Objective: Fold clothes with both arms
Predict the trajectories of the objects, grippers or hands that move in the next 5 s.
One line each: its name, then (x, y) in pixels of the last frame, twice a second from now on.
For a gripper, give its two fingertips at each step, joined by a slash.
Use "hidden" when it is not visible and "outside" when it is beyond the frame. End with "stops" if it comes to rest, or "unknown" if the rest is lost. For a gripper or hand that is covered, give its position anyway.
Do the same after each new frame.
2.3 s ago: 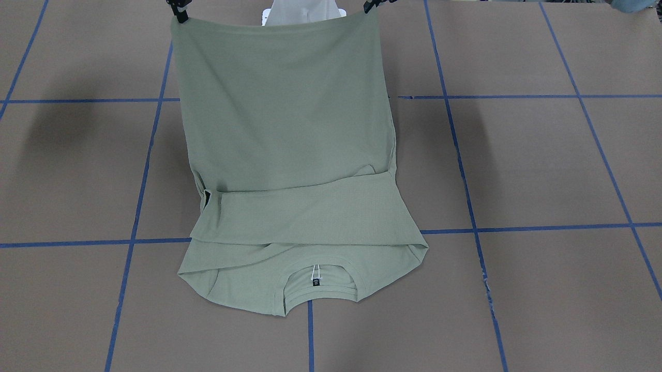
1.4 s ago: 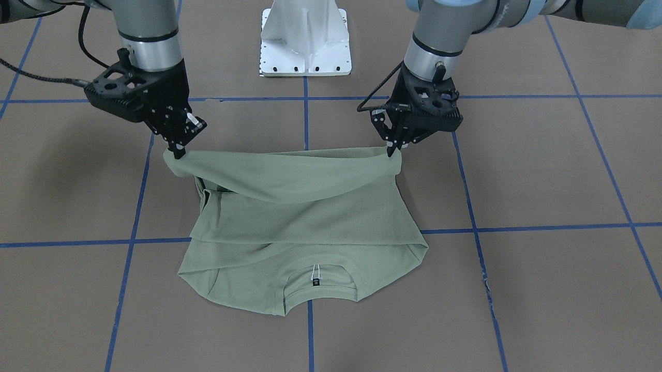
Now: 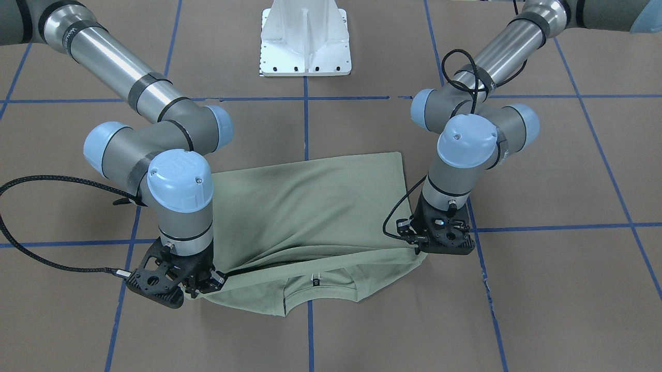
green shirt: (306, 231) (305, 231) (305, 232) (304, 233) (305, 233) (307, 234) (310, 236) (319, 239) (353, 250) (386, 261) (403, 267)
robot's left gripper: (421, 254)/(419, 254) (429, 259)/(412, 257) (439, 216)/(401, 209) (410, 157)/(376, 149) (406, 161)/(376, 156) (403, 163)/(380, 160) (392, 163)/(391, 163) (437, 193)/(436, 193) (509, 256)/(508, 256) (539, 312)/(535, 311) (554, 305)/(519, 295)
robot's right gripper: (194, 295)/(193, 295) (197, 302)/(185, 298) (201, 283)/(163, 274) (194, 270)/(152, 263) (194, 269)/(152, 262) (194, 269)/(152, 262) (194, 270)/(152, 262) (194, 269)/(152, 262) (198, 268)/(156, 261) (210, 267)/(168, 261) (258, 274)/(214, 270)

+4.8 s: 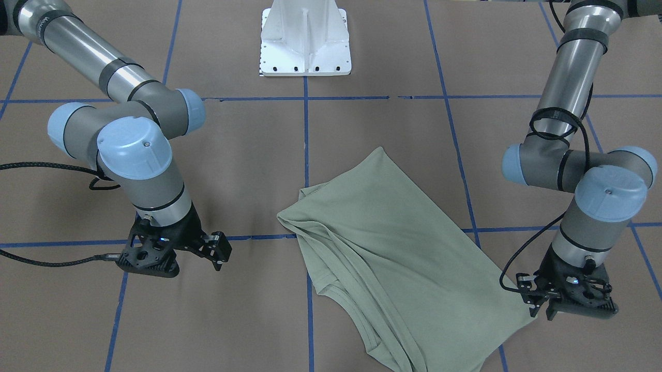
green shirt: (403, 267) (403, 267) (403, 267) (403, 267) (403, 267) (404, 267) (404, 267) (404, 267) (390, 258) (367, 245) (344, 231)
robot's left gripper: (547, 314)/(529, 310) (560, 297)/(515, 284) (560, 294)/(515, 280) (561, 291)/(516, 277) stops
robot's right gripper: (229, 269)/(186, 263) (286, 281)/(244, 279) (322, 277)/(283, 278) (332, 273)/(301, 275) (330, 274)/(307, 275) (327, 274)/(307, 276) (325, 275)/(308, 276) (321, 274)/(319, 274) (313, 243)/(312, 244) (282, 183)/(281, 183) (243, 156)/(242, 156)

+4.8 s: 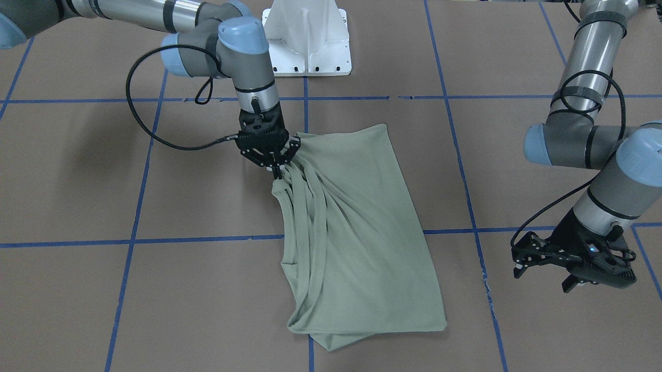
green shirt: (356, 238) (331, 224) (308, 211) stops
robot's left gripper: (562, 289)/(517, 275) (561, 289)/(516, 275) (559, 286)/(514, 272) (558, 284)/(514, 270) (557, 284)/(514, 270) (558, 284)/(514, 270) (558, 283)/(514, 269) (558, 283)/(514, 269) (557, 283)/(513, 269) (552, 280)/(509, 265) (499, 224)/(462, 214)
robot's right gripper: (259, 160)/(258, 160) (232, 158)/(231, 159) (245, 160)/(219, 162) (274, 149)/(237, 151) (277, 146)/(243, 149) (266, 148)/(255, 150) (263, 145)/(263, 145) (238, 149)/(238, 149) (221, 154)/(218, 154) (239, 163)/(208, 163) (254, 158)/(216, 160)

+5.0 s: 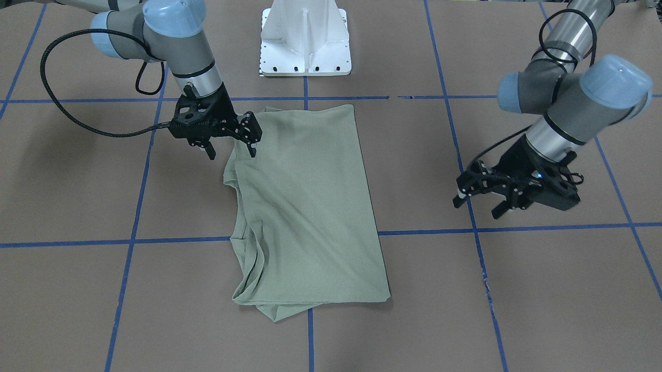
robot's left gripper: (493, 218)/(457, 207) (409, 139)/(379, 130) (363, 110)/(338, 106) (360, 110)/(335, 109) (357, 111)/(334, 111) (351, 116)/(334, 116) (351, 114)/(333, 114) (354, 111)/(335, 111) (356, 111)/(337, 112) (352, 111)/(337, 111) (343, 110)/(342, 110)
robot's right gripper: (253, 156)/(216, 159) (238, 136)/(208, 139) stops

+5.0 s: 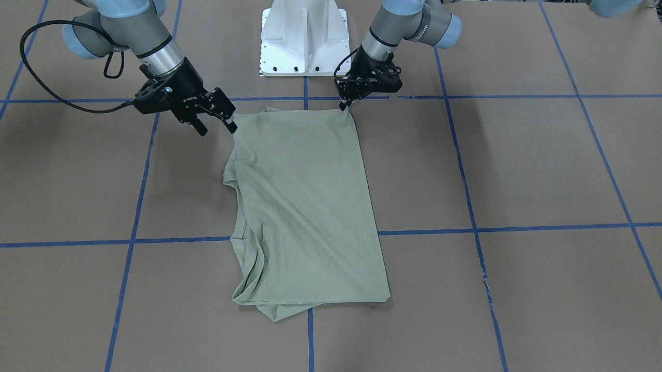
green shirt: (306, 209) (306, 209) (306, 209) (306, 209) (306, 209) (307, 208) (301, 187) (296, 165) (292, 149) (295, 168) (297, 188)
robot's left gripper: (343, 110)/(342, 110) (342, 108)/(341, 108) (338, 102)/(337, 102) (335, 98)/(334, 98) (336, 98)/(335, 98) (335, 98)/(334, 98) (334, 95)/(333, 94) (332, 54)/(331, 54) (337, 61)/(335, 60) (336, 128)/(335, 127) (339, 164)/(338, 164)
robot's right gripper: (235, 133)/(207, 135) (244, 135)/(222, 126) (267, 130)/(246, 117) (267, 132)/(247, 118) (267, 135)/(248, 122) (265, 137)/(259, 132) (264, 129)/(263, 128) (254, 75)/(253, 75) (255, 74)/(254, 73) (261, 125)/(259, 124) (277, 185)/(275, 184)

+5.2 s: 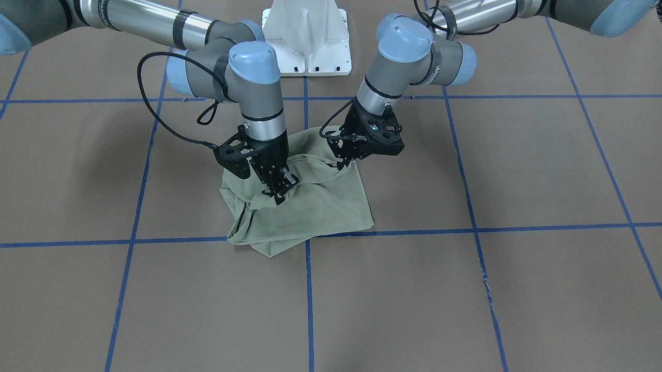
robot's left gripper: (342, 169)/(340, 169) (355, 185)/(353, 185) (362, 192)/(360, 192) (362, 193)/(361, 193) (371, 194)/(359, 193) (411, 201)/(374, 194) (421, 203)/(384, 195) (421, 203)/(384, 195) (421, 201)/(383, 193) (414, 197)/(377, 190) (380, 178)/(345, 174)
robot's right gripper: (279, 203)/(278, 202) (275, 222)/(273, 221) (273, 224)/(271, 223) (268, 229)/(266, 228) (273, 235)/(255, 226) (296, 209)/(264, 198) (305, 178)/(270, 176) (297, 205)/(261, 204) (277, 259)/(237, 254) (231, 305)/(185, 301) (214, 299)/(164, 301)

